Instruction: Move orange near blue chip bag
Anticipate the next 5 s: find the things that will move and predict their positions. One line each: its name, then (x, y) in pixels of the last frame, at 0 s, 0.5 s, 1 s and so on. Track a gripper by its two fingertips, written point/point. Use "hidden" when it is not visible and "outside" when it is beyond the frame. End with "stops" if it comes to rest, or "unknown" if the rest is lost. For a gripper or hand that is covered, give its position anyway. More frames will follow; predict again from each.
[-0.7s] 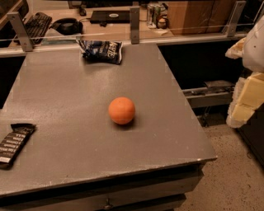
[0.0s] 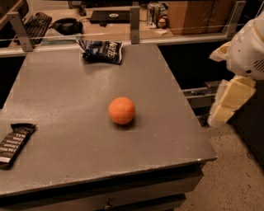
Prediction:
orange: (122, 110) (122, 110) (122, 110) (122, 110) (122, 110) (123, 110) (125, 106) (128, 99) (130, 88) (129, 75) (126, 59)
robot gripper: (210, 57)/(212, 124) (177, 64)/(179, 129) (144, 72)/(146, 133) (121, 79)/(123, 137) (117, 87)/(118, 140) (114, 95)/(114, 128) (116, 93)/(115, 120) (119, 86)/(118, 112) (121, 76)/(120, 101) (121, 63)/(120, 86) (120, 48)/(118, 69)

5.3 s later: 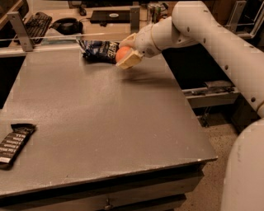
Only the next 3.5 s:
robot gripper: (119, 46)/(117, 66) (121, 46)/(118, 65) (121, 47)/(118, 64) (122, 44)/(119, 67) (127, 35)/(120, 76) (127, 34)/(121, 76) (141, 32)/(135, 77) (154, 30)/(148, 79)

